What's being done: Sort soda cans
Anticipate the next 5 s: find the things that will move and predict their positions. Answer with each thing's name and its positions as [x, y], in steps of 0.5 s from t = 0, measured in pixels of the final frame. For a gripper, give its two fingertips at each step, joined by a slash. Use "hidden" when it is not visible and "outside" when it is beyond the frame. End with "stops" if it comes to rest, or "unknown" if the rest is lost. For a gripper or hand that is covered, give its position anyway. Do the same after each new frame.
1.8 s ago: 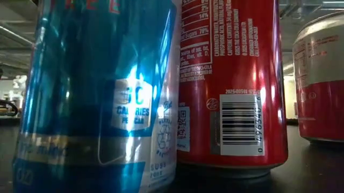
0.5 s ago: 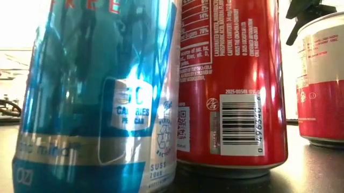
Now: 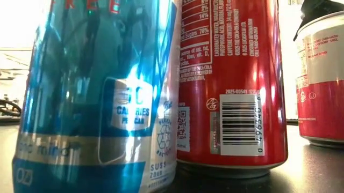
robot's left gripper: [143, 28]/outside [144, 31]/outside [143, 32]/outside [157, 16]/outside [148, 16]/outside [148, 2]/outside [136, 18]/outside [119, 26]/outside [137, 30]/outside [120, 11]/outside [118, 3]/outside
robot's right gripper: [304, 12]/[297, 41] [323, 2]/[309, 37] outside/[311, 36] [326, 0]/[311, 36] outside/[311, 36] [325, 0]/[312, 37] outside/[312, 35] outside/[311, 35] outside/[323, 36] outside/[320, 36] outside/[320, 36]

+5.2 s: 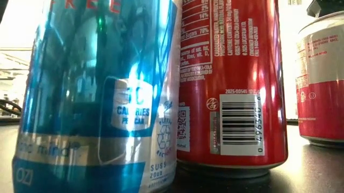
robot's left gripper: [119, 18]/outside [117, 46]/[209, 26] [134, 56]/[214, 34] [128, 67]/[206, 48] [135, 66]/[206, 47] [139, 65]/[203, 47] [151, 57]/[204, 41] [164, 21]/[197, 0] [146, 10]/outside [112, 42]/[121, 34] [112, 75]/[118, 70]
robot's right gripper: outside/[320, 36] outside/[328, 33] outside/[336, 31] outside/[336, 31] outside/[336, 31] outside/[336, 31] outside/[337, 31] outside/[337, 31] outside/[321, 32] outside/[314, 36] [303, 10]/[303, 41]

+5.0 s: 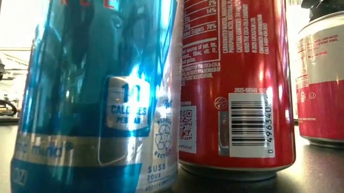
robot's left gripper: [112, 75]/[118, 70] [113, 91]/[119, 86] [118, 94]/[126, 91] [119, 95]/[127, 92] [120, 94]/[129, 92] [115, 93]/[123, 91] [124, 61]/[138, 51] [131, 12]/outside outside outside outside
robot's right gripper: [303, 10]/[303, 41] [292, 14]/[297, 43] [286, 8]/[292, 40] [284, 4]/[291, 38] [284, 5]/[291, 38] [285, 5]/[291, 38] [289, 5]/[289, 38] [294, 6]/[287, 37] stops

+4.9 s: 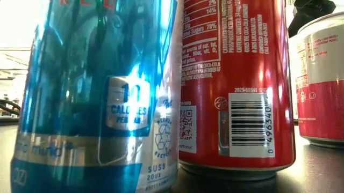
blue Red Bull can: [99, 95] [99, 95] [98, 96] [92, 96] [92, 96] [93, 96] [91, 96] [87, 94] [87, 93] [86, 93] [73, 80]
robot's left gripper: outside outside outside outside outside outside outside outside [115, 4]/outside outside outside
robot's right gripper: [296, 8]/[287, 37] [297, 15]/[288, 41] [299, 19]/[290, 42] [298, 18]/[291, 43] [298, 18]/[291, 43] [298, 18]/[291, 43] [298, 17]/[290, 42] [298, 17]/[291, 42] [299, 17]/[291, 42] [299, 17]/[291, 42] [296, 12]/[289, 40]

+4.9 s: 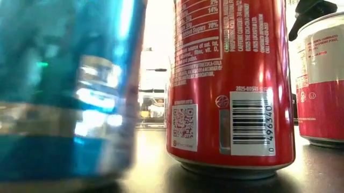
blue Red Bull can: [67, 88] [97, 46] [135, 32] [162, 40] [168, 66] [154, 98] [154, 89] [155, 96] [156, 101] [158, 101] [159, 101]
robot's left gripper: outside [103, 9]/outside [143, 3]/outside [162, 40]/[170, 34] [166, 58]/[171, 56] [153, 86]/[156, 87] [150, 79]/[156, 78] [150, 87]/[158, 85] [152, 93]/[159, 92] [154, 92]/[161, 91] [154, 92]/[163, 90]
robot's right gripper: [297, 13]/[289, 40] [296, 12]/[288, 39] [293, 8]/[286, 38] [280, 14]/[280, 43] [272, 16]/[282, 46] [269, 12]/[282, 45] [269, 12]/[281, 44] [269, 11]/[281, 44] [270, 13]/[282, 45] stops

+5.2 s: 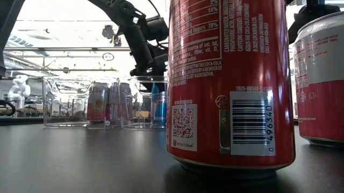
robot's left gripper: [153, 91]/[163, 89] [146, 74]/[159, 68] [126, 42]/[143, 30] [64, 9]/outside [19, 20]/outside [11, 17]/outside outside outside outside outside outside
robot's right gripper: [272, 15]/[282, 46] [276, 15]/[279, 45] [283, 14]/[282, 45] [290, 13]/[285, 45] [286, 11]/[287, 45] [280, 8]/[290, 45] [278, 8]/[289, 44] stops

